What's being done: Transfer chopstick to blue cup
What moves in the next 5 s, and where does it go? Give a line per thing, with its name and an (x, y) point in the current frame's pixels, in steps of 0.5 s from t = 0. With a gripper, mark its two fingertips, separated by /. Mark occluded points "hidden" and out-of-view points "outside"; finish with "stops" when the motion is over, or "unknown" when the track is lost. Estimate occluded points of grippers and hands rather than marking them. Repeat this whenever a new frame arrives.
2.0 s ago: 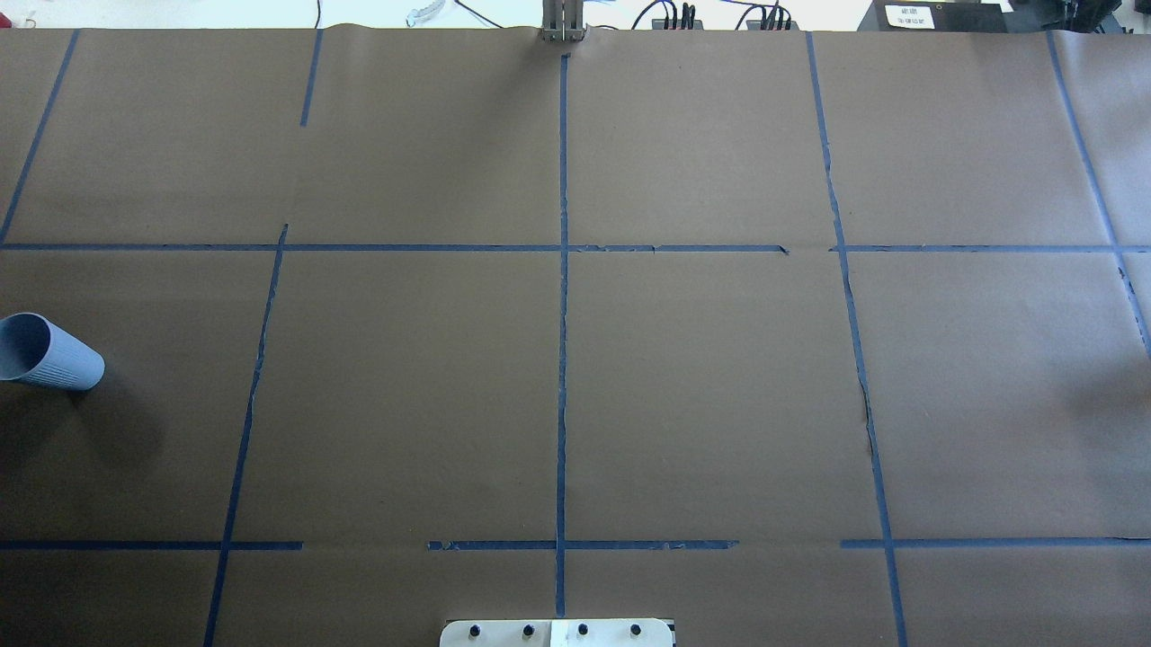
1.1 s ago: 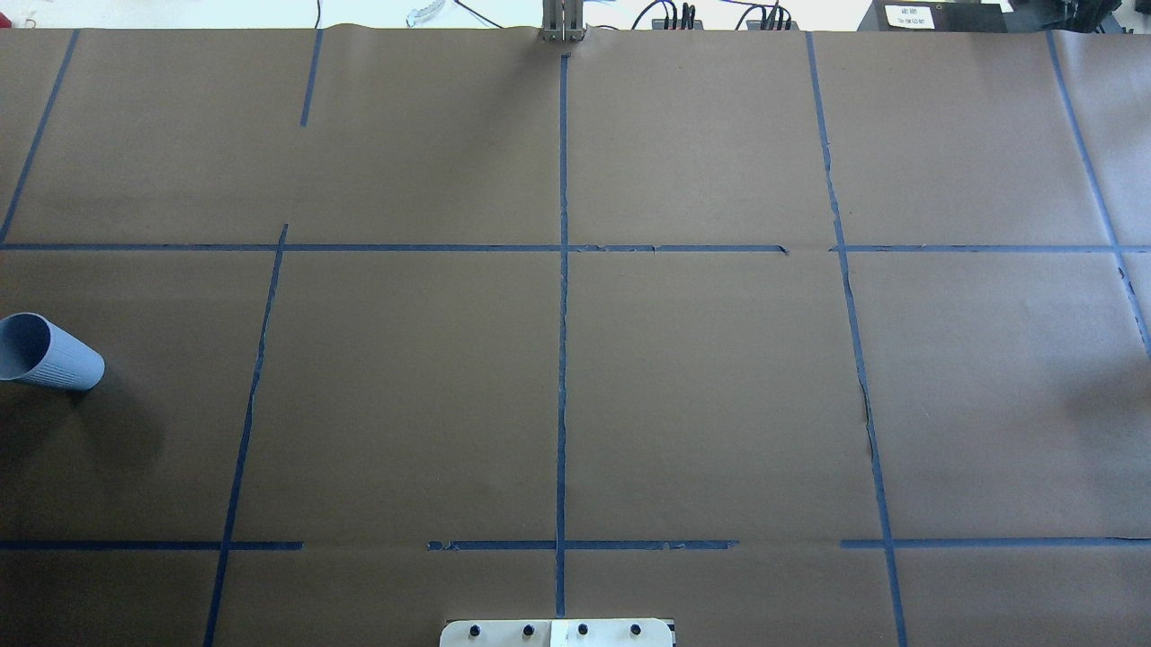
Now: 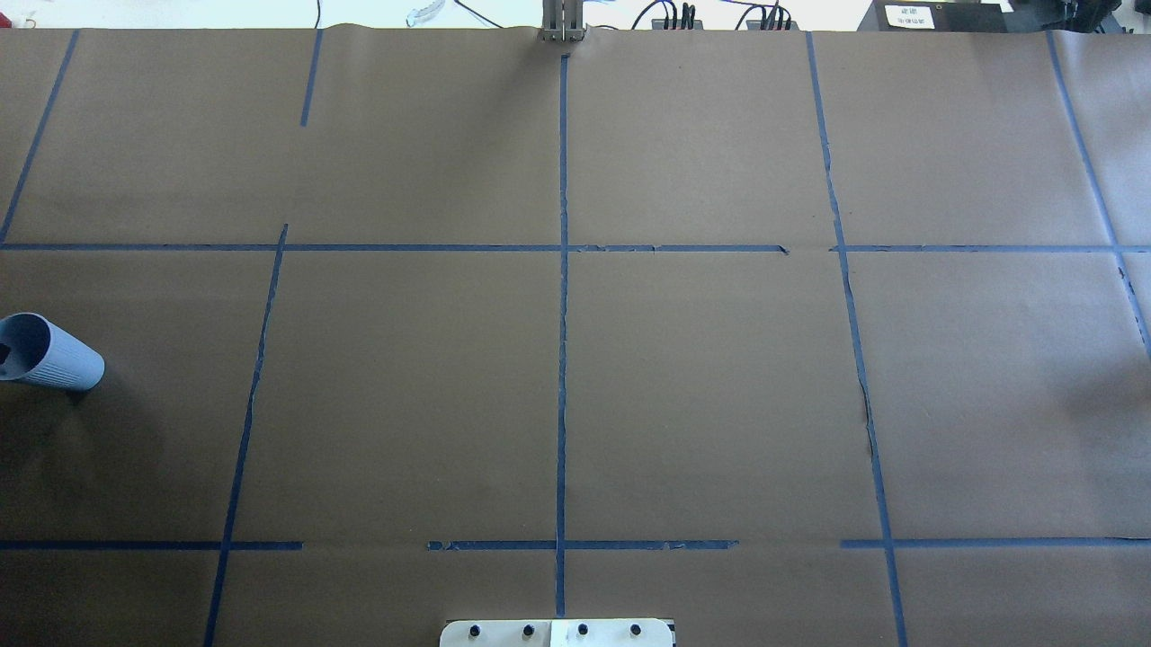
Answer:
blue cup: (49, 354) (56, 349) (119, 303) (367, 297) (535, 329) (553, 355) stops
robot's left gripper: outside/(4, 360) outside/(17, 362) (80, 310)/(84, 309) (324, 305)/(327, 304) (505, 345)/(509, 343) (523, 369)/(526, 367) (516, 368)/(545, 358) (493, 365)/(562, 340) (484, 366)/(553, 341) (479, 370)/(548, 345) (474, 369)/(542, 345)

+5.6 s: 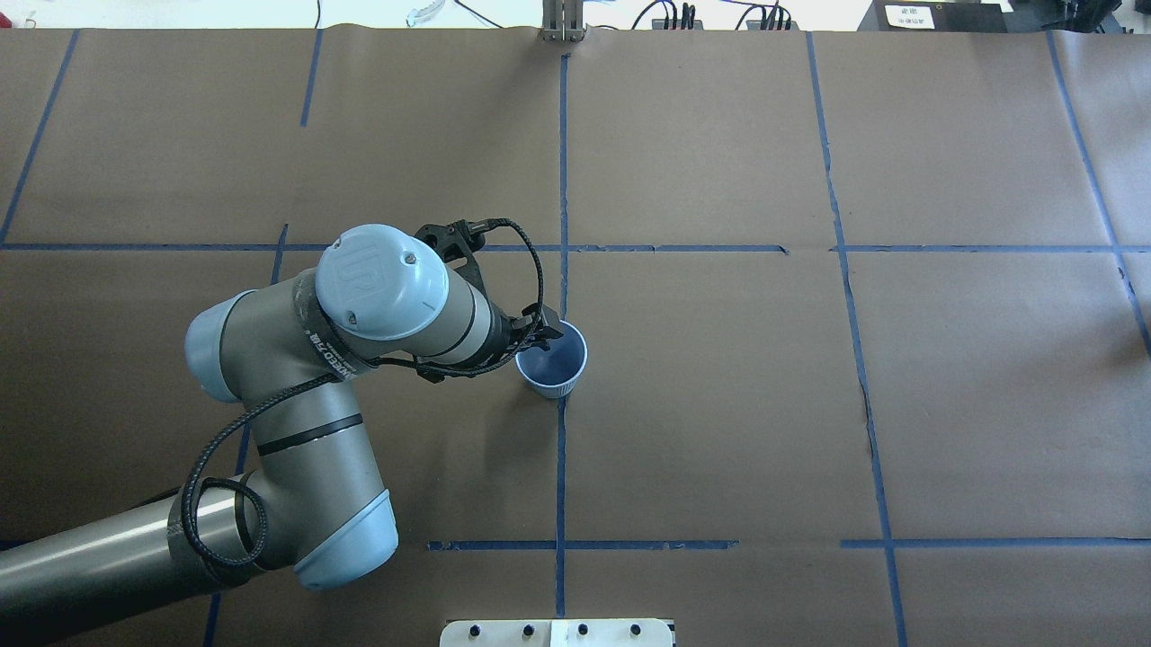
pink chopstick: hidden hidden hidden hidden (1043, 185) (848, 242) (668, 272) (596, 291) (580, 318) (583, 333) (584, 336)
robot's left gripper: (474, 368)/(542, 344) (470, 369)/(540, 344) (469, 369)/(538, 343) (456, 363)/(527, 336) (427, 322)/(500, 290) (394, 281)/(465, 245) (346, 245)/(417, 207) (311, 236)/(383, 201) (307, 238)/(378, 203) (207, 213)/(283, 190) outside/(75, 173)
robot's right gripper: outside outside outside outside outside (867, 239)/(874, 246) (677, 266)/(685, 272) (606, 281)/(614, 286) (585, 312)/(593, 316) (592, 271)/(648, 299) (757, 228)/(827, 255)

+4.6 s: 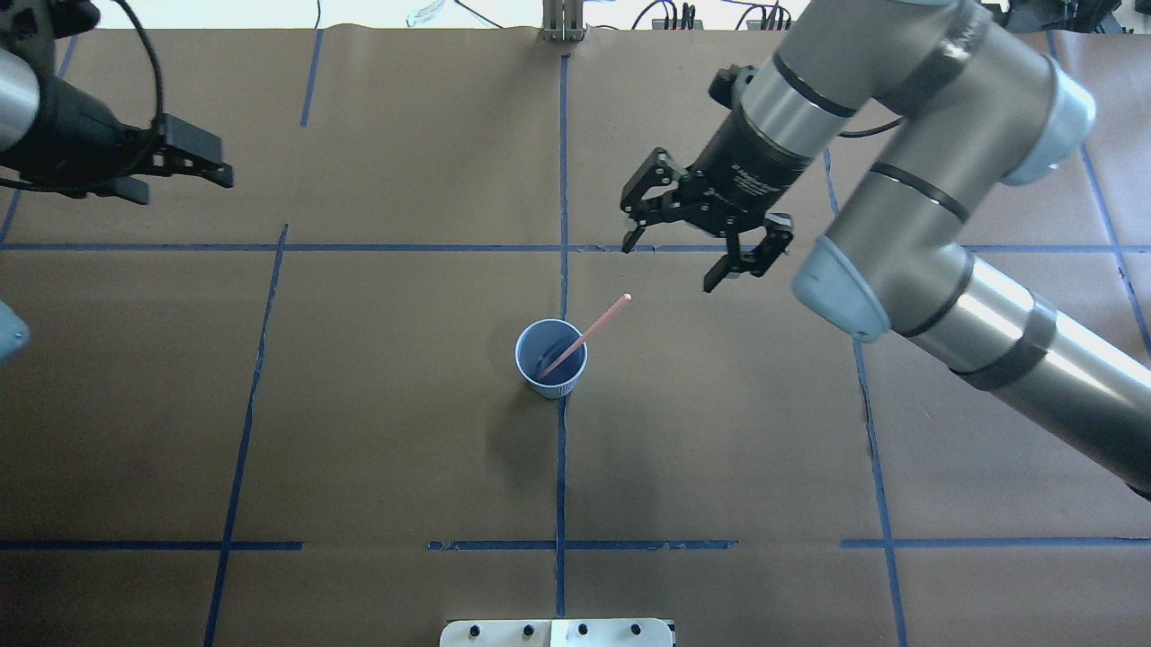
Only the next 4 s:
robot's left gripper: (152, 197)/(230, 181) outside/(21, 169) outside outside outside outside outside outside outside
robot's right gripper: (629, 253)/(694, 285) (815, 223)/(886, 241) (1078, 212)/outside outside outside outside outside outside outside

